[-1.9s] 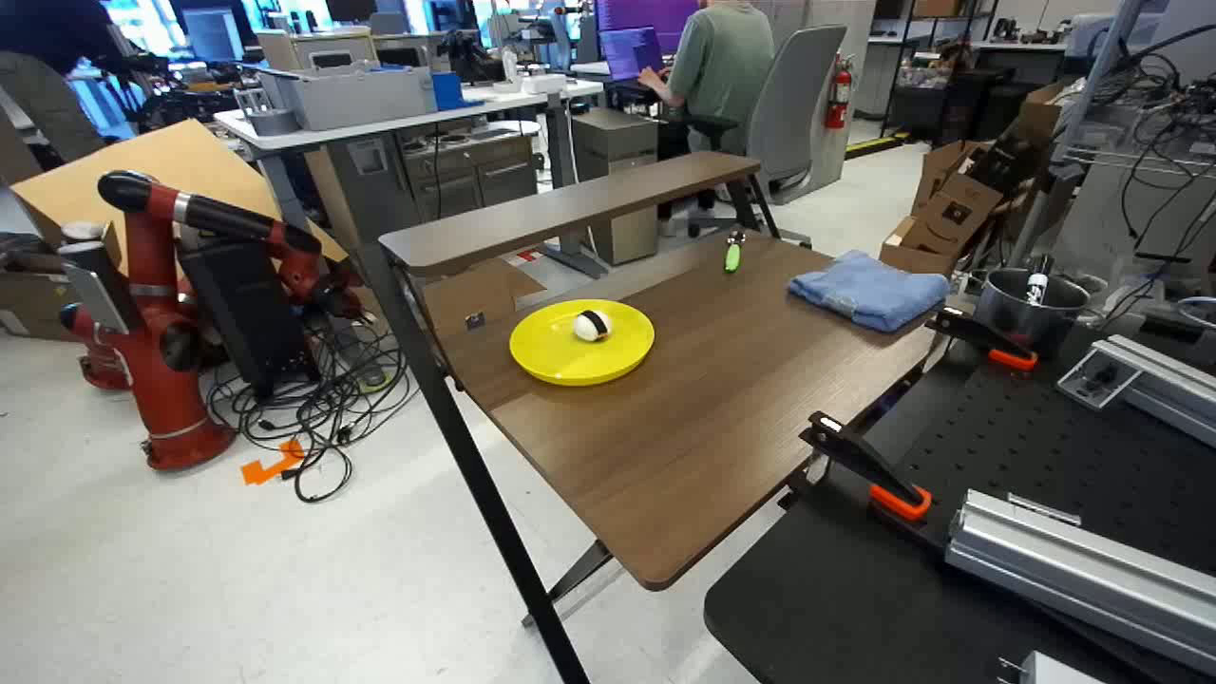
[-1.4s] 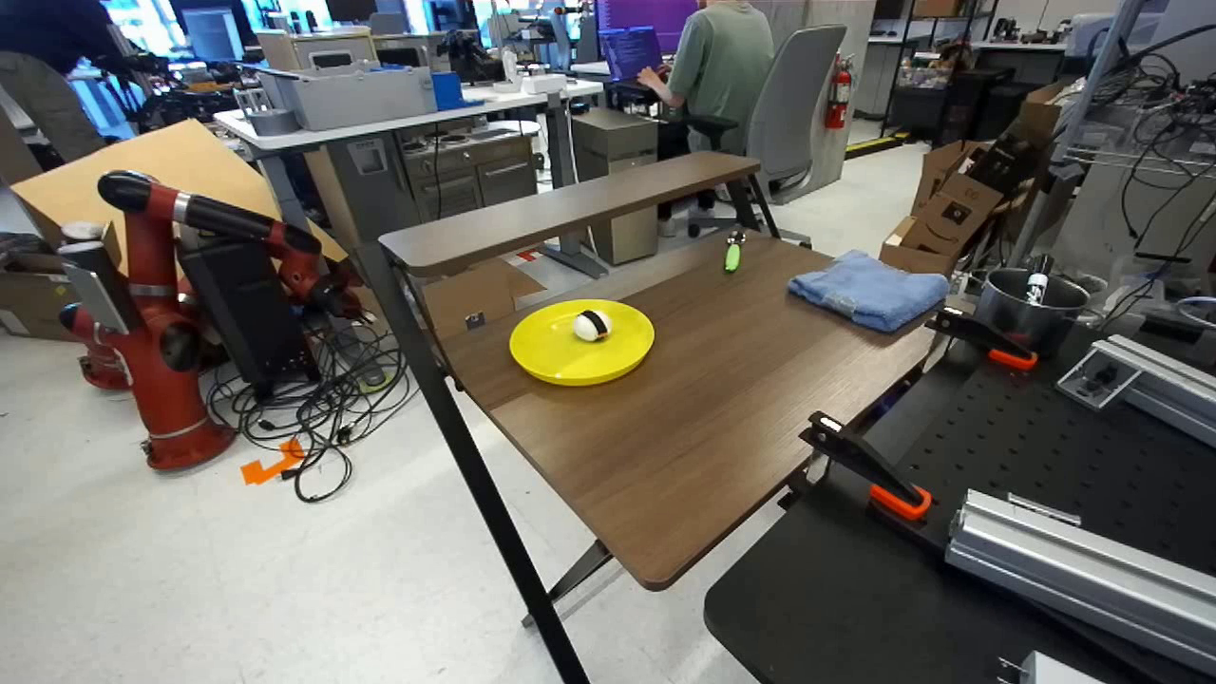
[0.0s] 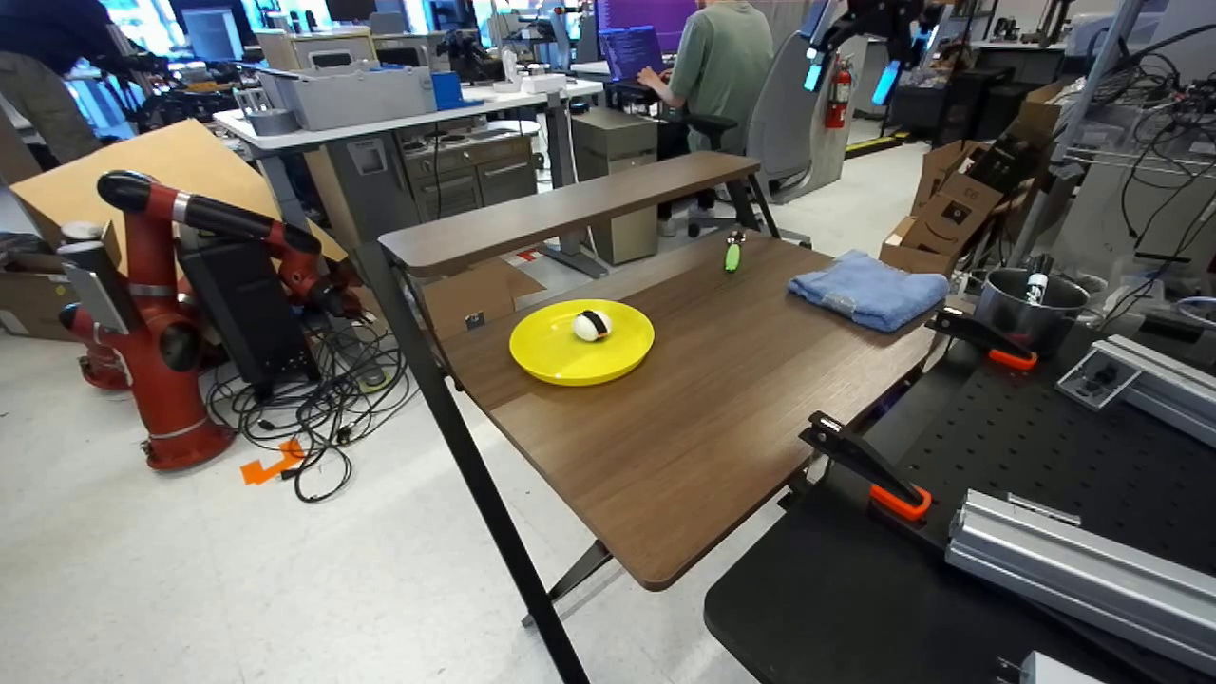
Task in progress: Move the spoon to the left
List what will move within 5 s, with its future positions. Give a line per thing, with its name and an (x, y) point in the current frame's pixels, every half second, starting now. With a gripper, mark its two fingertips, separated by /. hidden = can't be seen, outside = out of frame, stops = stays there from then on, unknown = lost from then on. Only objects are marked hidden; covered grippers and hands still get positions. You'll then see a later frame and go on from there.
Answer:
green-handled metal spoon: (733, 251) (733, 251) (733, 251) (733, 251) (733, 251) (733, 251) (733, 252) (733, 253) (741, 253) (743, 249) (764, 247)
gripper: (879, 103)/(816, 92) (831, 150)/(773, 139) (815, 184)/(761, 174) (785, 221)/(734, 211) (780, 246)/(730, 236) (771, 248)/(721, 238) (771, 254)/(721, 246) (759, 252)/(733, 249) (747, 250)/(742, 249) (746, 246)/(741, 246) (764, 242)/(759, 242)

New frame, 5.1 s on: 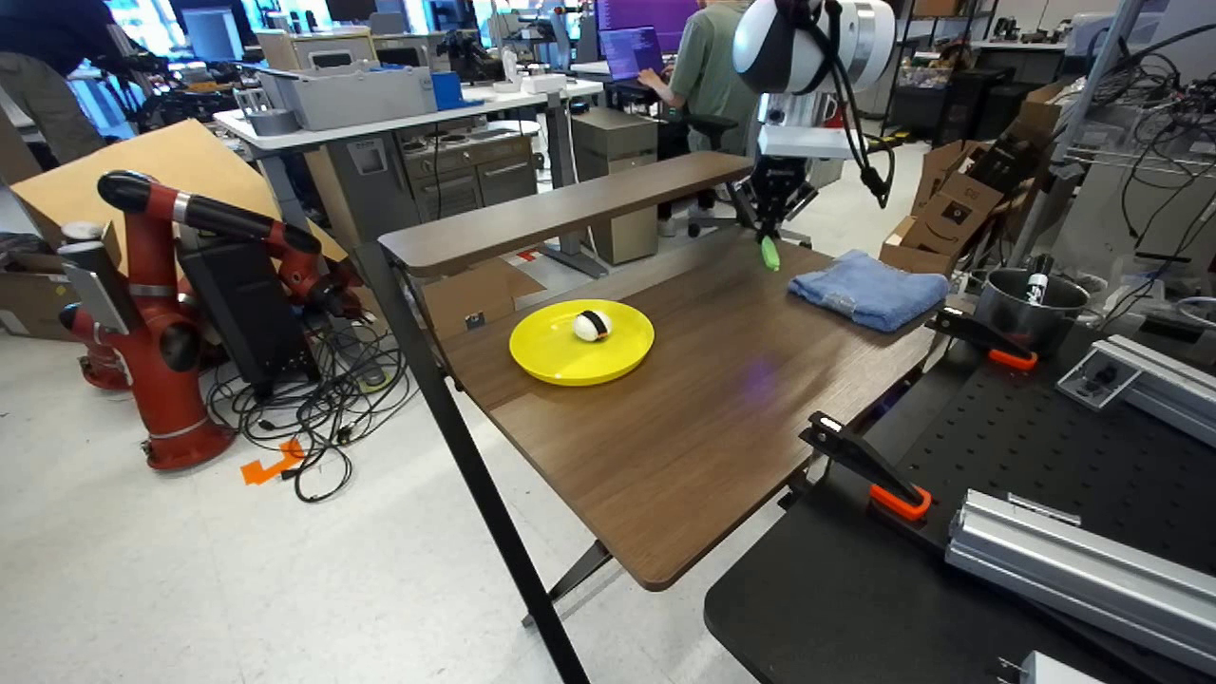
green-handled metal spoon: (768, 247) (798, 247) (816, 275) (814, 288) (811, 293) (786, 318) (773, 344) (759, 361) (745, 369) (730, 378) (733, 383)
gripper: (767, 243)/(762, 243) (785, 239)/(781, 240) (793, 266)/(790, 269) (784, 284)/(783, 288) (781, 296)/(783, 301) (758, 327)/(762, 332) (754, 361)/(761, 364) (746, 369)/(754, 371) (730, 365)/(737, 366) (719, 395)/(726, 396) (704, 385)/(737, 387)

